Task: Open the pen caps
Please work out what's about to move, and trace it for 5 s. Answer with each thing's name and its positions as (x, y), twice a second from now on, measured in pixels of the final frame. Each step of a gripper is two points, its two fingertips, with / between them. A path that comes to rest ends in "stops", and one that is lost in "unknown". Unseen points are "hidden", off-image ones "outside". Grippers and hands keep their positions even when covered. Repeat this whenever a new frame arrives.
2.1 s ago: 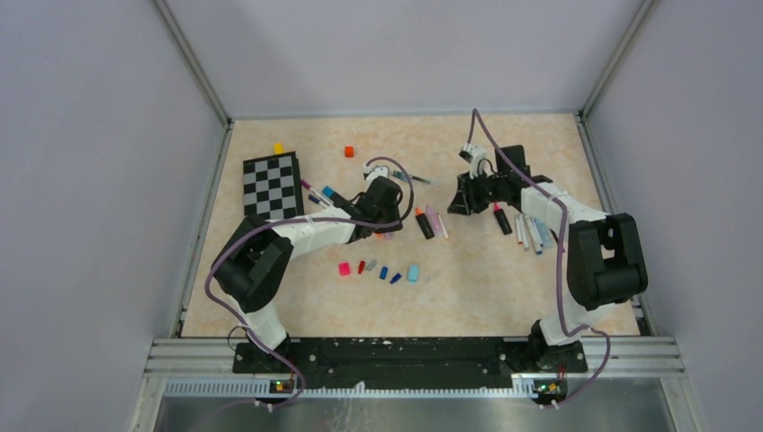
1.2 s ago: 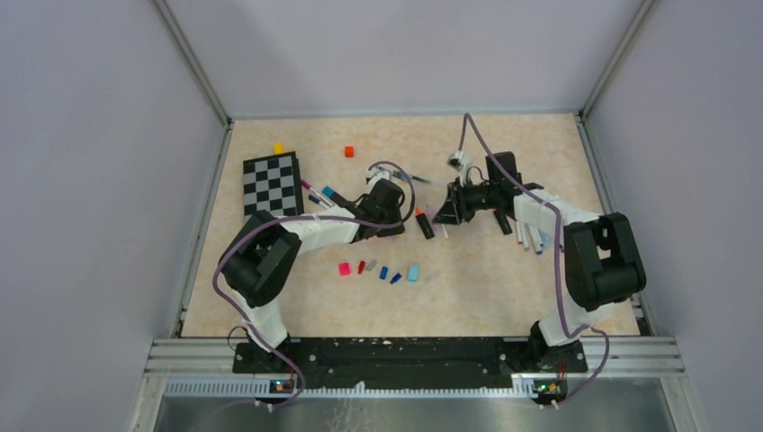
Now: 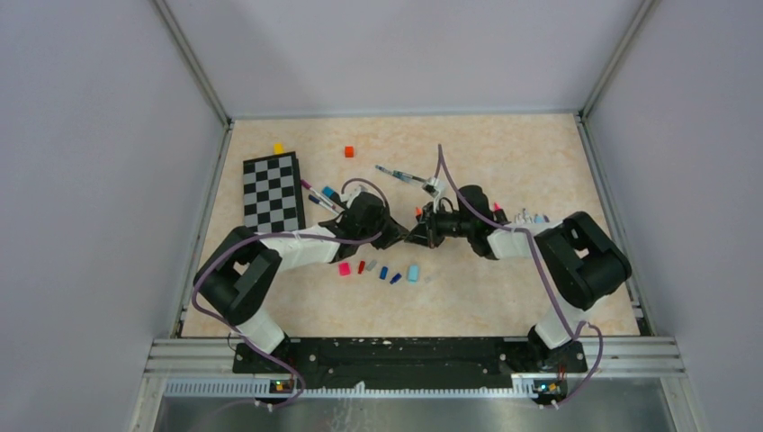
thin green pen: (412, 178) (412, 178) (412, 178) (412, 178) (412, 178) (412, 178) (413, 179) (417, 183) (422, 189) (421, 195) (420, 199)
robot's left gripper: (404, 236)/(408, 232) (403, 240)/(407, 236) (391, 226)/(401, 220) (350, 207)/(375, 205) (345, 202)/(371, 203) (343, 202)/(369, 202) (349, 203)/(370, 201) (371, 205)/(383, 203) (391, 207)/(402, 204) (408, 195)/(422, 190) (420, 186)/(421, 186)
robot's right gripper: (404, 238)/(404, 238) (407, 238)/(407, 238) (408, 223)/(410, 220) (425, 190)/(432, 174) (429, 185)/(436, 170) (425, 187)/(430, 177) (427, 182)/(428, 181) (438, 195)/(438, 194) (437, 196)/(437, 196) (426, 204)/(426, 204) (422, 202)/(422, 202)

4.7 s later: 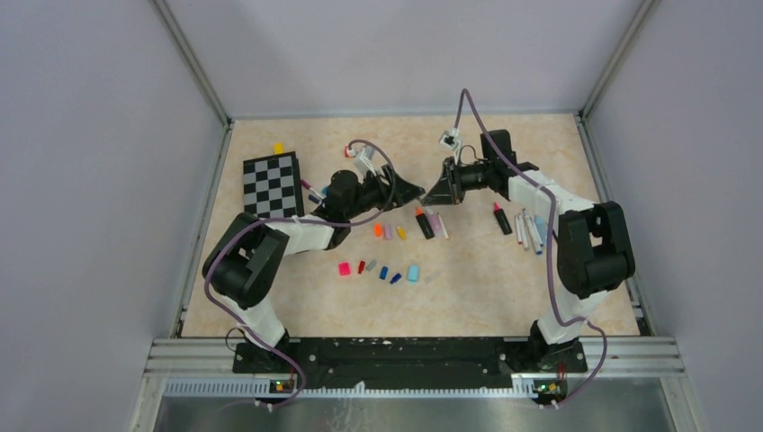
thin green pen: (421, 198) (418, 199) (416, 202) (396, 181) (357, 141) (359, 180) (371, 201) (390, 212) (404, 220) (409, 216) (411, 211)
robot's left gripper: (411, 193)/(423, 189) (421, 186)/(422, 186) (419, 188)/(420, 188) (416, 188)/(416, 188) (361, 124)/(362, 123) (363, 169)/(364, 169) (378, 191)/(378, 191) (400, 206)/(401, 206) (413, 208)/(414, 209) (419, 205)/(419, 205) (395, 191)/(412, 195)
robot's right gripper: (422, 202)/(423, 201) (422, 203)/(423, 202) (417, 218)/(421, 210) (419, 213)/(419, 213) (427, 236)/(427, 235) (410, 232)/(410, 232) (407, 229)/(414, 226) (420, 223)/(422, 212) (416, 233)/(416, 221) (406, 227)/(407, 226) (415, 233)/(415, 232)

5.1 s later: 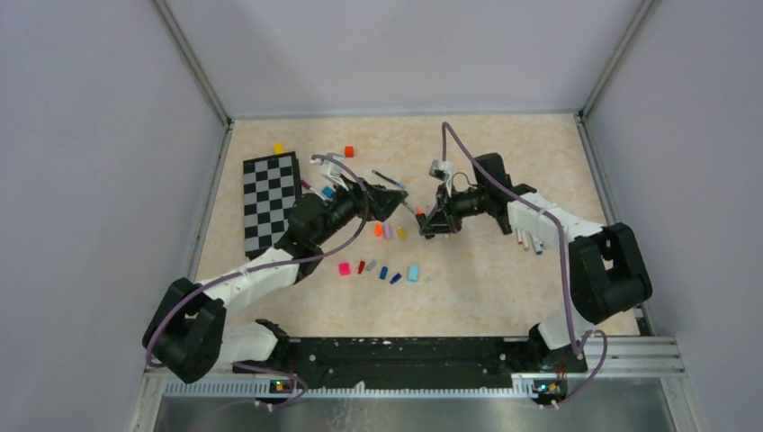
thin green pen: (411, 210) (432, 215) (448, 221) stops
robot's left gripper: (386, 187)/(405, 191) (358, 198)/(378, 198) (357, 202)/(376, 201) (358, 203)/(376, 201) (351, 202)/(370, 201) (323, 195)/(351, 197) (322, 201)/(350, 202) (323, 202)/(351, 204) (331, 203)/(357, 204) (358, 208)/(375, 206) (395, 203)/(408, 199)
robot's right gripper: (421, 230)/(421, 229) (454, 231)/(454, 231) (456, 237)/(459, 236) (454, 238)/(460, 234) (447, 200)/(452, 192) (402, 176)/(410, 161) (393, 189)/(401, 179) (391, 184)/(395, 180) (394, 181)/(394, 181) (397, 161)/(397, 161) (397, 176)/(397, 175)

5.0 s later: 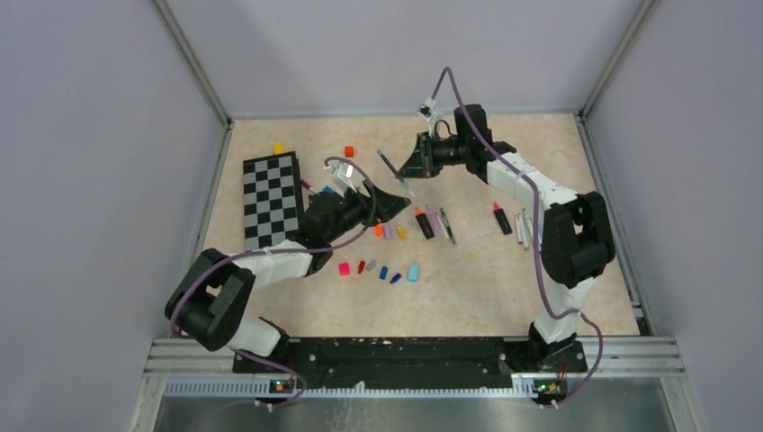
thin blue pen: (395, 171) (392, 167) (389, 168) (396, 177) (409, 195) (412, 208) hidden hidden hidden (414, 212) (419, 223)
robot's left gripper: (395, 203)/(408, 199) (403, 191)/(411, 187) (411, 189)/(411, 188) (407, 200)/(407, 200) (412, 227)/(412, 227) (414, 247)/(414, 247) (415, 251)/(415, 251) (403, 228)/(409, 234) (393, 206)/(401, 211) (404, 205)/(408, 205) (406, 206)/(406, 206)
robot's right gripper: (397, 175)/(397, 175) (395, 173)/(396, 173) (392, 175)/(392, 175) (408, 190)/(413, 178) (438, 223)/(426, 199) (423, 228)/(412, 216) (418, 228)/(417, 228) (430, 231)/(429, 230) (428, 228)/(428, 228) (417, 219)/(417, 218) (412, 222)/(412, 221)

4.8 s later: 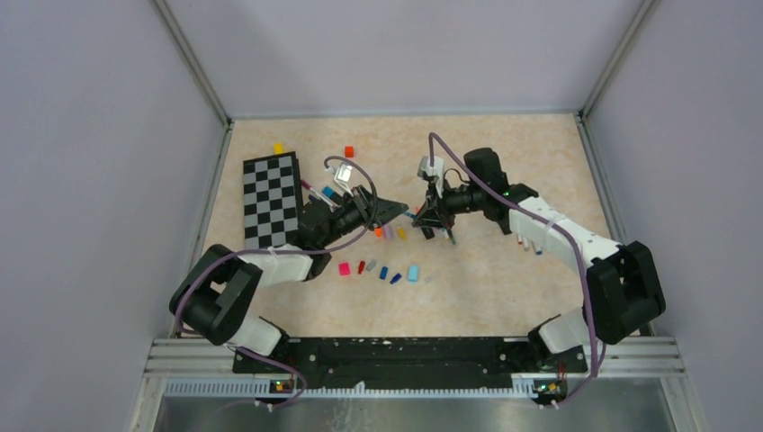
thin blue pen: (414, 217) (429, 233) (458, 224) (465, 223) (461, 224) (460, 223) (459, 223) (455, 225) stops
robot's left gripper: (406, 206)/(408, 205) (384, 200)/(384, 199) (361, 180)/(362, 180) (388, 213)/(389, 213) (404, 212)/(405, 211) (408, 211)/(408, 210) (407, 213)/(412, 211) (405, 212)/(411, 209) (385, 195)/(396, 193) (341, 178)/(369, 179) (327, 203)/(355, 198)
robot's right gripper: (413, 222)/(413, 221) (414, 230)/(414, 229) (453, 223)/(454, 223) (460, 221)/(460, 221) (456, 222)/(457, 222) (454, 221)/(455, 221) (452, 221)/(454, 221) (450, 221)/(455, 220) (449, 222)/(457, 221) (450, 227)/(455, 216) (454, 233)/(457, 218)

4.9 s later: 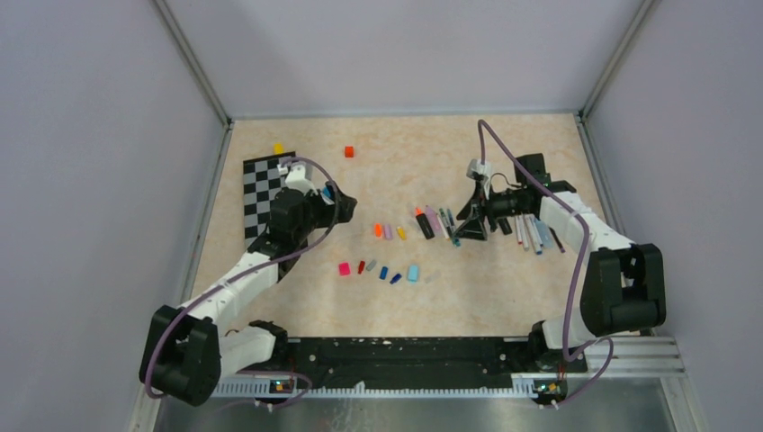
black highlighter with blue cap: (337, 198) (337, 198) (338, 198) (339, 197) (340, 195) (350, 187) (364, 180) (402, 174) (438, 165) (463, 124) (465, 123)
robot's left gripper: (327, 205)/(354, 200) (330, 194)/(356, 182) (336, 202)/(351, 194) (337, 204)/(350, 197) (339, 201)/(348, 197) (343, 198)/(345, 197) (367, 188)/(370, 187) (407, 192)/(409, 193) (427, 195)/(427, 195) (420, 192)/(420, 192) (402, 184)/(403, 184)
robot's right gripper: (453, 234)/(457, 218) (454, 234)/(458, 219) (455, 234)/(459, 219) (455, 234)/(458, 219) (455, 234)/(459, 219) (455, 235)/(459, 220) (453, 233)/(456, 219) (445, 221)/(449, 209) (427, 226)/(436, 207) (467, 195)/(483, 182) (485, 188)/(504, 178)

